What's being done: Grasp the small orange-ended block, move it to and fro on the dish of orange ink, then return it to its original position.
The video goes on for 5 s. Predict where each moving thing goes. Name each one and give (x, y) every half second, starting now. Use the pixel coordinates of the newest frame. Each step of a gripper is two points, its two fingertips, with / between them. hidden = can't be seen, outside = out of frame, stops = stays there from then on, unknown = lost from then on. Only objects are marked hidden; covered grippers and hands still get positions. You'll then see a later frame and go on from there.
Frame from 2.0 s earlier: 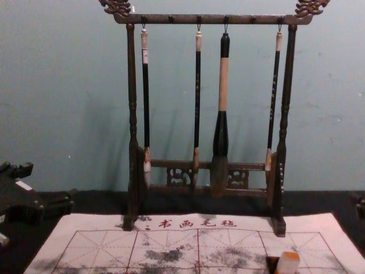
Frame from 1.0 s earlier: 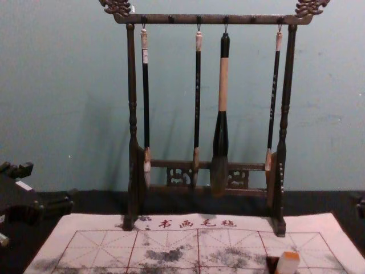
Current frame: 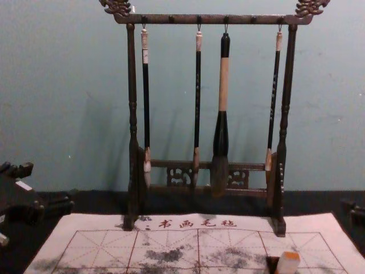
orange-ended block: (286, 267) (286, 267) (286, 267) (286, 267) (286, 267) (286, 267) (286, 267) (286, 266) (286, 265) (285, 258) (280, 242)
robot's right gripper: (347, 201)/outside (332, 228)/(355, 192) (304, 270)/(318, 221) outside/(297, 232) (281, 270)/(291, 225) outside/(287, 230) outside/(287, 230) (279, 269)/(284, 236) (283, 257)/(285, 247) (281, 248)/(283, 241) (287, 220)/(288, 213)

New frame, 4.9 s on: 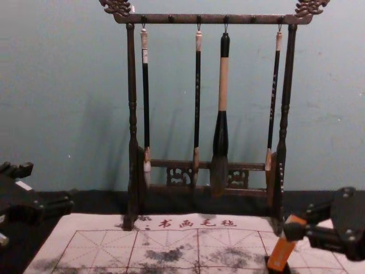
orange-ended block: (286, 243) (258, 238) (234, 241) (213, 254) (202, 261) (200, 263) (202, 264) (208, 264) (219, 268) (218, 271) (202, 272)
robot's right gripper: (286, 226)/(287, 219) (266, 208)/(266, 201) (221, 229)/(221, 222) (205, 245)/(205, 238) (194, 251)/(194, 243) (194, 253)/(194, 246) (195, 255)/(195, 247) (202, 253)/(202, 246) (213, 261)/(213, 253) outside/(209, 265) outside/(192, 269)

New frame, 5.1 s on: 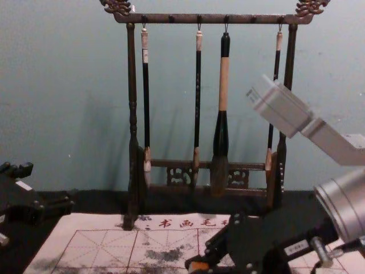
orange-ended block: (198, 272) (185, 269) (194, 266) (204, 264) (206, 265) (203, 268) (200, 272) (195, 271) (192, 269) (202, 269) (212, 269)
robot's right gripper: outside/(189, 268) (176, 264)/(176, 256) (180, 257)/(180, 249) (196, 252)/(197, 245) (209, 258)/(209, 250) (214, 273)/(213, 265) outside/(196, 271) outside/(180, 266) (184, 264)/(184, 256) (195, 255)/(195, 248) (207, 257)/(207, 249)

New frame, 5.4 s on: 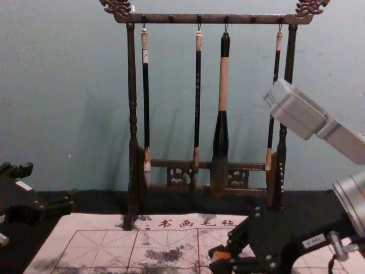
orange-ended block: (221, 269) (213, 271) (198, 271) (191, 269) (195, 267) (199, 265) (202, 254) (238, 225) (278, 219) (291, 231) (286, 239)
robot's right gripper: (213, 266)/(212, 257) outside/(205, 267) outside/(187, 266) (180, 262)/(180, 253) (188, 256)/(188, 248) (195, 256)/(195, 248) (198, 242)/(199, 234) (228, 203)/(229, 196) (286, 201)/(285, 194) (291, 217)/(290, 210) (284, 224)/(284, 217)

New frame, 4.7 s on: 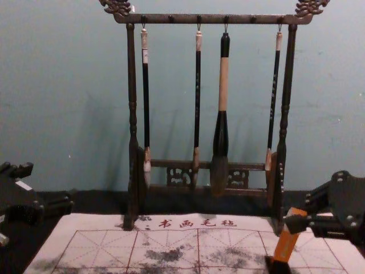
orange-ended block: (289, 236) (284, 241) (286, 245) (286, 257) (283, 261) (284, 262) (286, 266) stops
robot's right gripper: (287, 220)/(287, 213) (282, 227)/(282, 220) (284, 231)/(284, 224) (282, 245)/(282, 238) (279, 251)/(279, 243) (279, 253)/(278, 242) (277, 265)/(276, 231) (279, 273)/(278, 224) (280, 184)/(300, 151) (314, 183)/(350, 167) (316, 195)/(353, 180)

